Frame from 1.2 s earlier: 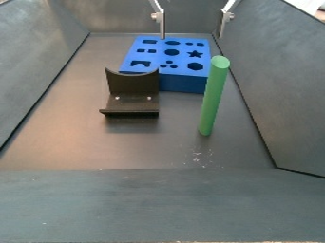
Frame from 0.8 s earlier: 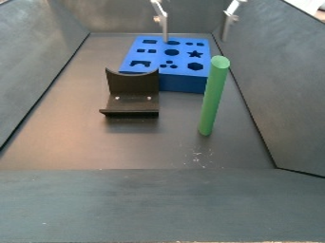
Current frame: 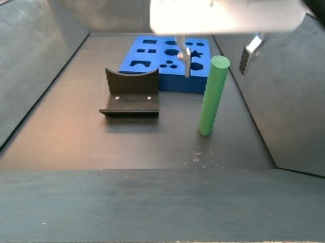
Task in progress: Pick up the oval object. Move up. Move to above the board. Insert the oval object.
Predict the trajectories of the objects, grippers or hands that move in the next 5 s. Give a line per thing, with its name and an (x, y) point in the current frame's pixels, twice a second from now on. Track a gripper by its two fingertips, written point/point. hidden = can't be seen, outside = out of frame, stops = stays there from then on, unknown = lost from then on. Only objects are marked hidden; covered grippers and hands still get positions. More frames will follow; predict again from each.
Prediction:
green oval peg: (212, 97) (211, 98) (212, 98) (214, 92) (213, 69) (209, 36) (204, 7) (204, 0) hidden hidden hidden
gripper: (191, 74)/(239, 72) (204, 74)/(225, 73) (204, 74)/(225, 74) (205, 71)/(227, 70) (211, 46)/(235, 45) (198, 1)/outside outside outside outside outside outside

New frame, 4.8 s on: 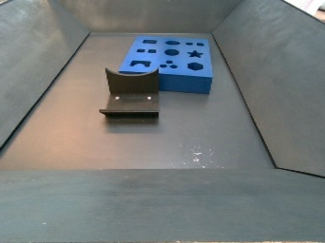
green oval peg: hidden hidden (183, 2) (181, 3) (179, 4) (179, 6) (174, 7) (172, 9) (175, 10) (177, 10) (179, 11)

